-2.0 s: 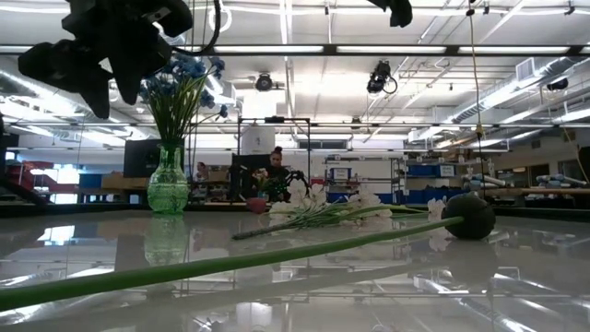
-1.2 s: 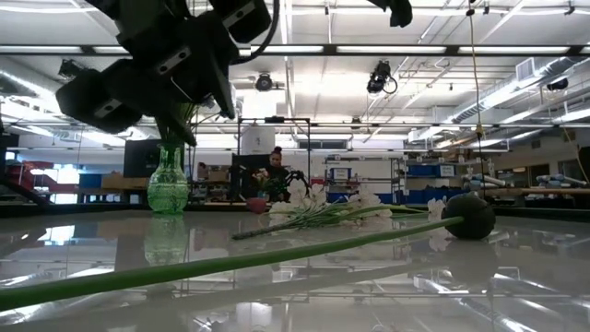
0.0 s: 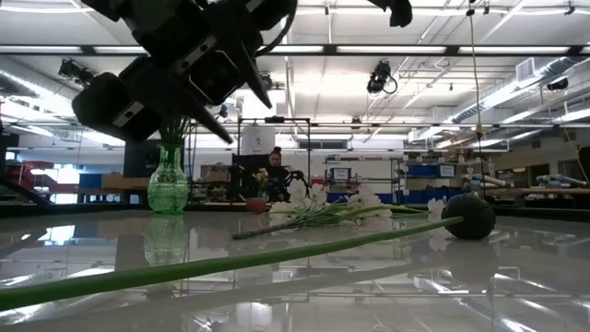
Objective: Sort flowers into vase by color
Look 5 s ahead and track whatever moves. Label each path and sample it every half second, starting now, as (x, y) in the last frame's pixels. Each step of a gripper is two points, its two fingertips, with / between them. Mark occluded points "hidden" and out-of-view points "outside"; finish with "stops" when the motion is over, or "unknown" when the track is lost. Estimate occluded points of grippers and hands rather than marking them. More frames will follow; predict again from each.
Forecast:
black tulip with long green stem: (277, 255) (277, 255) (277, 255) (277, 255) (277, 259) (277, 263) (278, 272) (277, 271) (278, 259) (280, 260) (305, 243)
robot's left gripper: (234, 139)/(271, 106) (302, 146)/(327, 123) (394, 154)/(414, 134) (365, 204)/(389, 188) (408, 192)/(434, 169) (404, 210)/(425, 196) (390, 263)/(412, 255) (366, 282)/(374, 280) (406, 233)/(438, 219) (417, 253)/(444, 245) (434, 251)/(436, 250)

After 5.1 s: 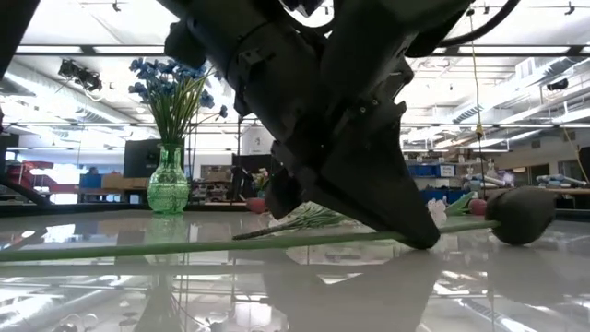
black tulip with long green stem: (309, 241) (305, 156) (300, 72) (295, 60) (254, 72) (201, 39) (164, 47) (151, 60) (156, 69) (164, 77) (176, 92)
robot's left gripper: (427, 248)/(430, 247) (373, 108)/(374, 108) (348, 50)/(348, 50) (339, 26)/(339, 25) (286, 42)/(286, 42) (218, 11)/(218, 11) (170, 3)/(170, 3) (155, 11)/(155, 11) (162, 17)/(162, 17) (173, 35)/(173, 35) (181, 56)/(181, 56)

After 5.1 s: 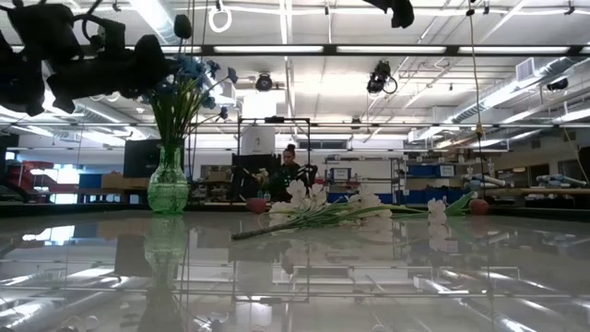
black tulip with long green stem: (178, 95) (178, 110) (183, 116) stops
green glass vase: (168, 182) (168, 182) (169, 182) (173, 182) (182, 183) stops
blue flower bunch: (179, 107) (180, 108) (183, 107) (182, 99) (194, 111) (188, 108) stops
robot's left gripper: (183, 64)/(184, 64) (191, 73)/(195, 69) (196, 94)/(200, 89) (173, 108)/(177, 101) (165, 109)/(173, 105) (138, 99)/(145, 95) (95, 93)/(104, 86) (82, 101)/(94, 90) (99, 96)/(113, 83) (166, 83)/(174, 64) (200, 96)/(210, 75)
robot's right gripper: outside outside outside outside outside outside outside outside outside outside (332, 23)/(340, 51)

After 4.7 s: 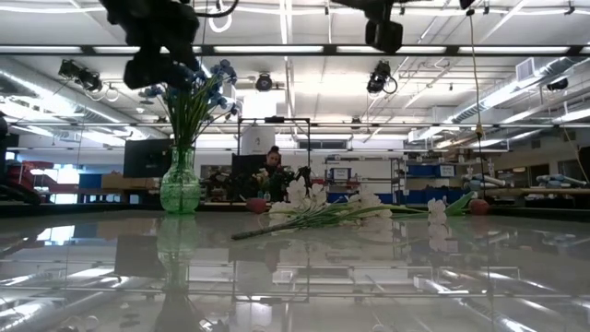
white flower bunch: hidden hidden hidden hidden hidden (572, 219) (561, 219) (547, 219) (482, 166) (338, 31) (253, 2)
robot's left gripper: (188, 89)/(196, 70) (201, 109)/(213, 90) (207, 121)/(211, 102) (191, 108)/(184, 81) (180, 106)/(171, 78) (180, 106)/(172, 78) (197, 95)/(191, 65) (199, 96)/(193, 67) (194, 83)/(188, 55) (202, 27)/outside outside
robot's right gripper: outside (373, 57)/(390, 84) (529, 65)/outside outside outside outside (508, 172)/outside (496, 236)/(587, 244) (546, 227)/(560, 228) (328, 50)/(330, 52) outside

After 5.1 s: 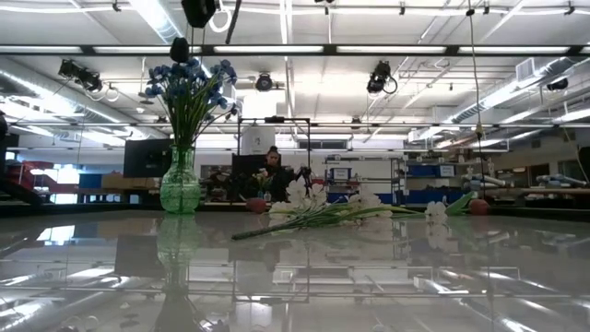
white flower bunch: (239, 2) (243, 2) (209, 2) (88, 5) hidden hidden hidden hidden hidden hidden hidden

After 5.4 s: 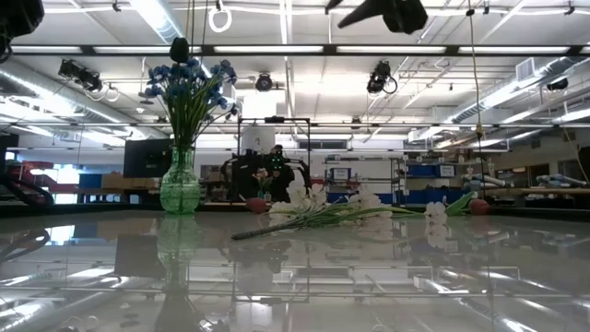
white flower bunch: (332, 212) (332, 212) (332, 213) (330, 213) (316, 203) (291, 145) (288, 6) (270, 2) hidden hidden hidden
robot's right gripper: (327, 11)/(338, 28) (328, 77)/(344, 98) (308, 173)/(334, 192) (297, 206)/(338, 230) (332, 227)/(334, 228) (303, 141)/(304, 142) (297, 9)/(298, 9) outside outside outside outside

